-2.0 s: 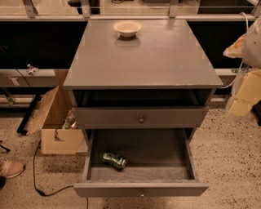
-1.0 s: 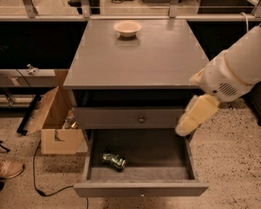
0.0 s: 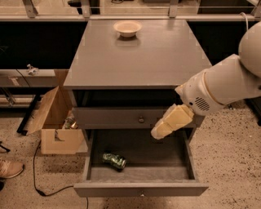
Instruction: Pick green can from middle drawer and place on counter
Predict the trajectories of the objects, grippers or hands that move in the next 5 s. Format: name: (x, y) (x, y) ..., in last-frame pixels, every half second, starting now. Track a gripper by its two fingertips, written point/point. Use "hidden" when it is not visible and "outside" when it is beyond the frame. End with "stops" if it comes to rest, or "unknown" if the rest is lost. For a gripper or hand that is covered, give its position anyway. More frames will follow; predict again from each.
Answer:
robot gripper with yellow fingers: (153, 135)/(175, 89) (148, 151)/(171, 109) (143, 166)/(167, 129) (138, 176)/(162, 142) (131, 175)/(155, 143) (125, 173)/(148, 143) (117, 170)/(139, 143) (111, 169)/(133, 143) (106, 169)/(126, 145) (103, 169)/(122, 146) (102, 168)/(119, 147)

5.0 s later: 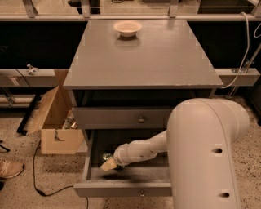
crumpled green can: (114, 160) (112, 161) (111, 162) (112, 161) (113, 157) (115, 152) (119, 138) (124, 120) (125, 116) (129, 103) (140, 71)
robot gripper with yellow fingers: (102, 168)/(119, 147) (102, 166)/(113, 151) (104, 165)/(111, 154) (105, 164)/(111, 152) (108, 161)/(112, 148) (109, 156)/(113, 143) (114, 143)/(117, 128) (118, 125)/(121, 109) (118, 120)/(122, 104) (122, 107)/(126, 91) (131, 75)/(135, 58)

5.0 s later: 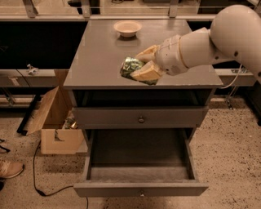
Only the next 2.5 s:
crumpled green can: (140, 71) (142, 55) (141, 50) (140, 50) (139, 53) (140, 53)
robot gripper with yellow fingers: (131, 75)/(135, 58) (132, 57)/(138, 42) (132, 51)/(138, 39) (131, 50)/(138, 41) (129, 53)/(137, 43) (129, 54)/(140, 41)

